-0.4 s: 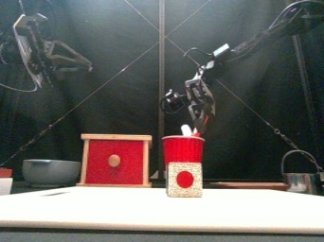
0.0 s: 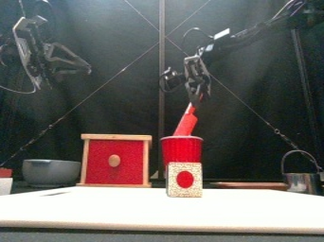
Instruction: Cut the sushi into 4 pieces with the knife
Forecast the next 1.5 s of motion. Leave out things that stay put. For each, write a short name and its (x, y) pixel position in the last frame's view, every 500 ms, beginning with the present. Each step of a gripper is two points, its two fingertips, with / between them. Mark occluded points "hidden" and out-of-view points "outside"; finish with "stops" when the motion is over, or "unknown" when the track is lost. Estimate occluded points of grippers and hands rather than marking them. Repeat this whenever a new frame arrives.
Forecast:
red plastic knife: (185, 125) (168, 75) (166, 81) (165, 85)
left gripper: (91, 67)/(90, 72) (92, 68)/(91, 72) (107, 62)/(107, 79) (116, 58)/(116, 83)
right gripper: (195, 108)/(198, 105) (190, 61)/(191, 58) (193, 72)/(194, 68) (195, 78)/(195, 74)

